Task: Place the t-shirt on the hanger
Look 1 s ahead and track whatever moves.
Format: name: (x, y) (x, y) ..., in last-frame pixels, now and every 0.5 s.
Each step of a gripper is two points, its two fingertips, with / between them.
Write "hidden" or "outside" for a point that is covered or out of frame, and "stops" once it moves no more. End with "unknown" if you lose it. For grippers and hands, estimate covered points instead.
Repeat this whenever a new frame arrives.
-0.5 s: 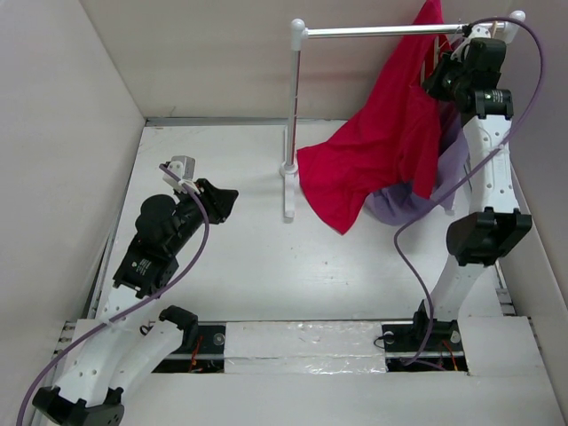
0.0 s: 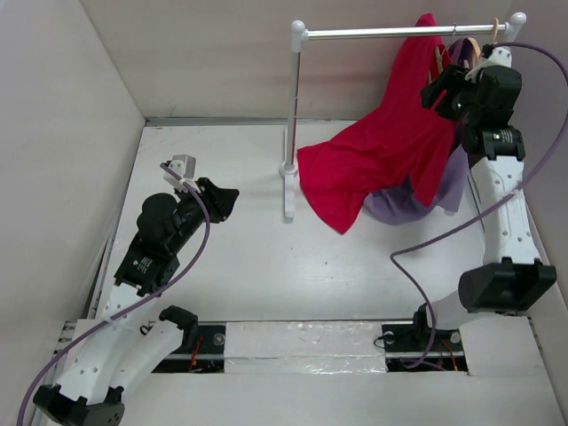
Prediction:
robot's left gripper: (229, 189)/(237, 190) (225, 188)/(240, 188) (210, 167)/(226, 168)
robot's right gripper: (422, 89)/(443, 96) (431, 111)/(462, 116) (477, 175)/(511, 168)

